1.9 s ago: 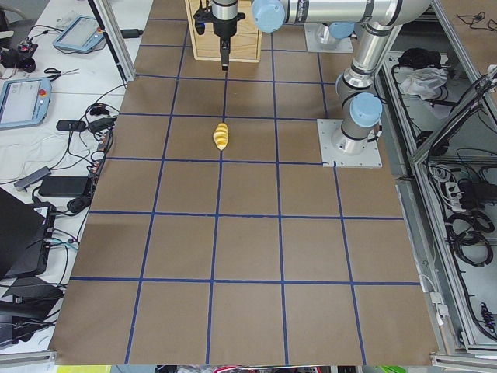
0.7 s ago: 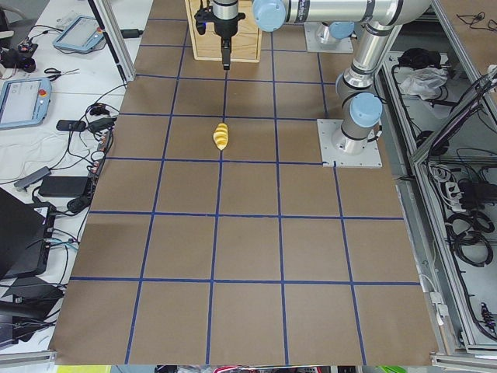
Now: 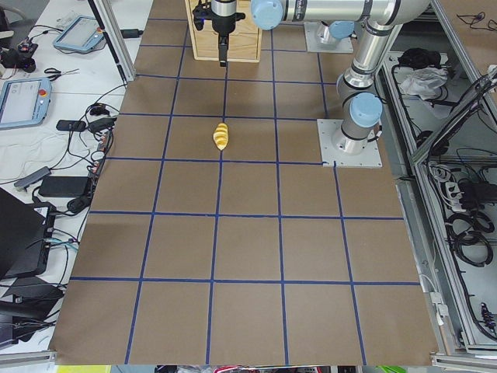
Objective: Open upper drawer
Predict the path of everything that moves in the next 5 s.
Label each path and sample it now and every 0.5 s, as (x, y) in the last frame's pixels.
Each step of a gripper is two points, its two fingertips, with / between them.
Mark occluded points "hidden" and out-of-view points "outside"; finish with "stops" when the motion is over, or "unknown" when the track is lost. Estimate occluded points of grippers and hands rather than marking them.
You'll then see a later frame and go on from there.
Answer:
robot's left gripper: (224, 66)/(224, 49) (219, 54)/(220, 37) (221, 42)/(222, 25) (224, 36)/(225, 19) (226, 33)/(228, 16) (225, 32)/(227, 14) (225, 34)/(226, 16) (223, 35)/(225, 17) (221, 37)/(223, 19) stops

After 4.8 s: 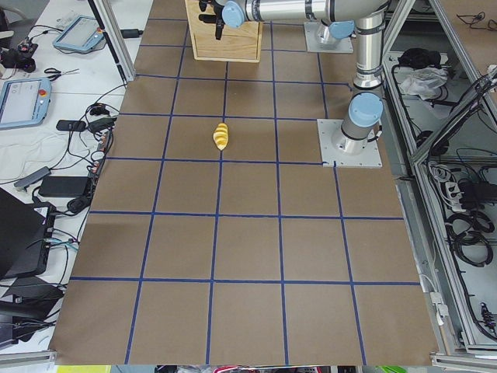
wooden drawer with black handle: (223, 16) (223, 17) (222, 18) (222, 20) (222, 21) (222, 23) stops
robot's left gripper: (219, 38)/(222, 21) (218, 41)/(221, 25) (218, 42)/(220, 26) (217, 43)/(219, 27) (216, 45)/(218, 29) (215, 48)/(218, 31) (213, 50)/(217, 34) stops

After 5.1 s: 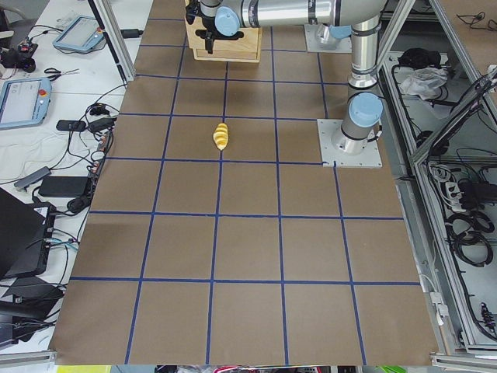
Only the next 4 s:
robot's left gripper: (212, 53)/(215, 36) (211, 54)/(214, 37) (209, 55)/(214, 38) (208, 57)/(212, 41) (209, 55)/(213, 40) (210, 52)/(213, 36) (212, 63)/(212, 46) (220, 70)/(220, 53) (224, 72)/(223, 55)

